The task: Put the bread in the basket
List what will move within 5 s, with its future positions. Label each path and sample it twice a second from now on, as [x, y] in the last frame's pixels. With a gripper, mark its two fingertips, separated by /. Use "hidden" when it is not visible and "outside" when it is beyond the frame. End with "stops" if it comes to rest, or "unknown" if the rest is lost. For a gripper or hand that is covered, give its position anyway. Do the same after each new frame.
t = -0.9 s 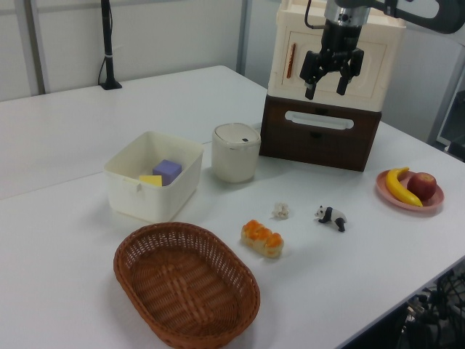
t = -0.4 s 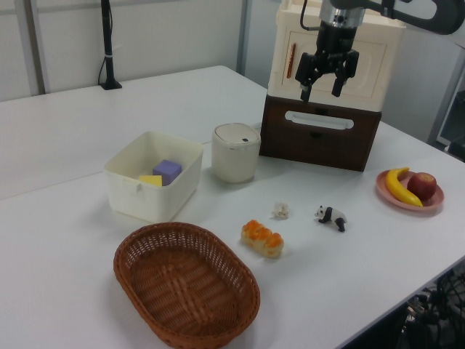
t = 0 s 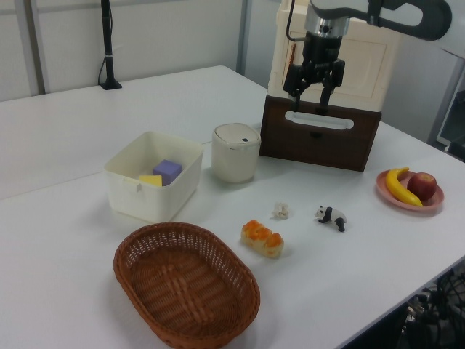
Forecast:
orange-topped bread roll: [262, 239] [262, 239] [262, 239] [262, 239] [262, 239] [262, 239] [262, 239] [262, 239] [262, 239] [262, 230] [255, 214]
gripper: [323, 106]/[295, 111] [306, 116]/[279, 122] [293, 129]/[265, 135] [294, 128]/[266, 135] [292, 134]/[264, 141] [271, 181]/[245, 192] [281, 209]/[256, 222] [276, 229]/[253, 246] [274, 234]/[258, 246] [266, 236]/[260, 240] [263, 210]/[260, 212]

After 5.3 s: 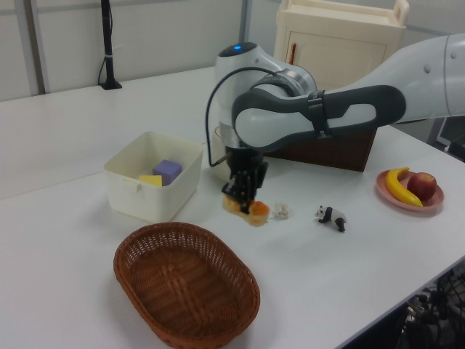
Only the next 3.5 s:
orange-topped bread roll: [246, 207] [216, 226] [187, 238] [174, 276] stops
gripper: [250, 208]/[247, 212] [221, 227]/[217, 231] [197, 224]/[183, 238] [198, 215]/[171, 239] [248, 154]/[218, 171] [317, 115]/[287, 125] [341, 106]/[311, 109] [337, 110]/[309, 114]

